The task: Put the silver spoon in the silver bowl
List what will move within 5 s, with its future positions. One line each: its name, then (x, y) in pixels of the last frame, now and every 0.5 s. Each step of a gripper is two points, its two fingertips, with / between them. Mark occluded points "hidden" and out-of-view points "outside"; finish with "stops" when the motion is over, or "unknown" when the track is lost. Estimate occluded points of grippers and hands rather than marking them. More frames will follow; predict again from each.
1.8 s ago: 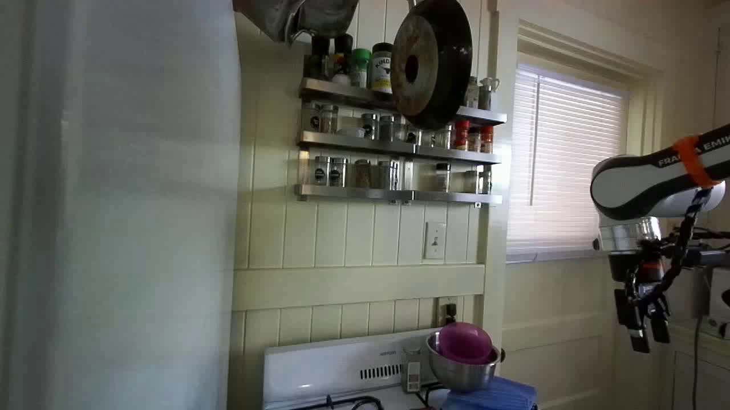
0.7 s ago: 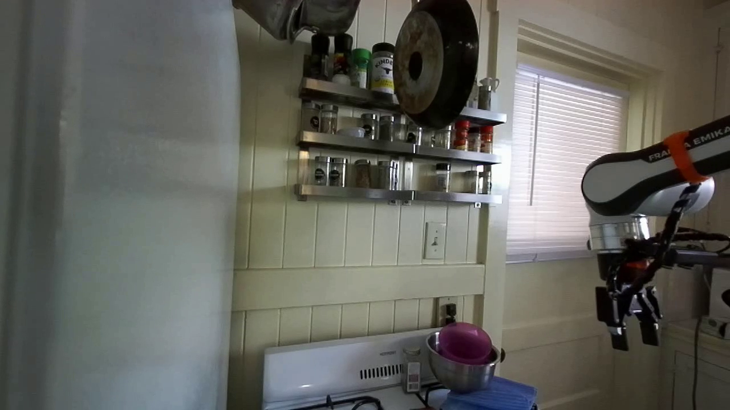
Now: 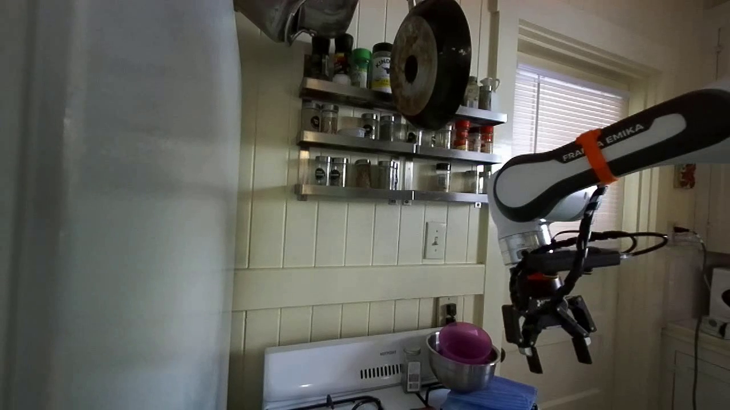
gripper: (585, 362)/(540, 372) (576, 369)/(533, 380) (509, 389)/(465, 400) (471, 405)/outside outside outside outside outside outside outside outside

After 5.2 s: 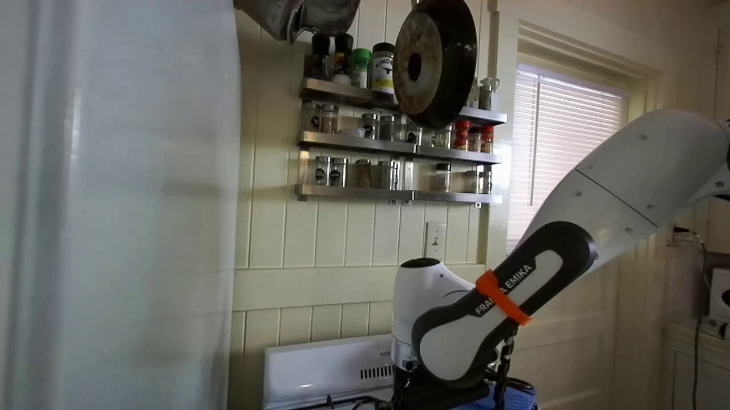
gripper: outside outside outside outside outside outside (434, 386)/(431, 387) (444, 366)/(442, 365) (459, 347)/(456, 346) (501, 334)/(498, 333) (521, 326)/(518, 326)

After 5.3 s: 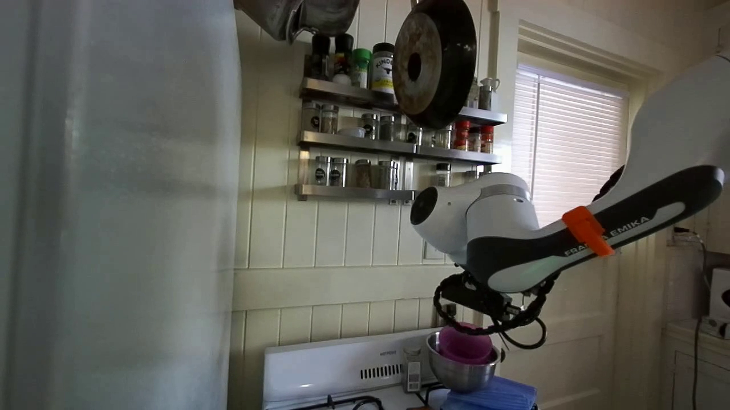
gripper: (531, 290)/(529, 289) (525, 270)/(522, 270) (506, 277)/(504, 276) (513, 283)/(511, 282) (506, 296)/(504, 295) (488, 301)/(486, 300) (478, 306)/(476, 305) (474, 307)/(473, 306) (474, 307)/(473, 307) (475, 308)/(473, 308) (474, 320)/(473, 319)

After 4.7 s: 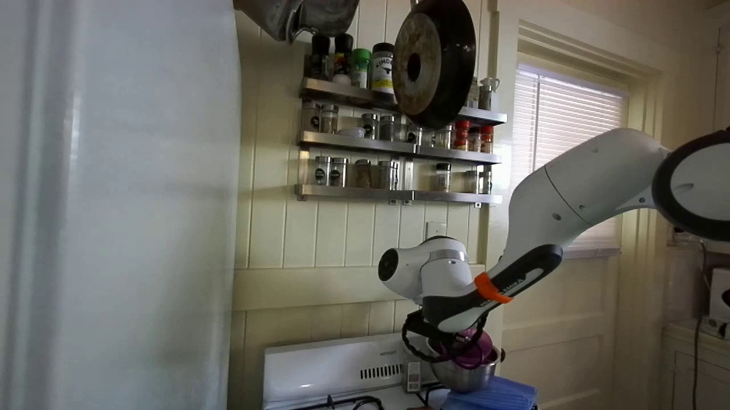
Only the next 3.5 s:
gripper: (475, 313)/(473, 313) (474, 321)/(473, 321) (475, 318)/(474, 317) (475, 320)/(465, 318) (483, 317)/(458, 313) (488, 298)/(459, 293) (507, 287)/(472, 286) (551, 304)/(508, 302)

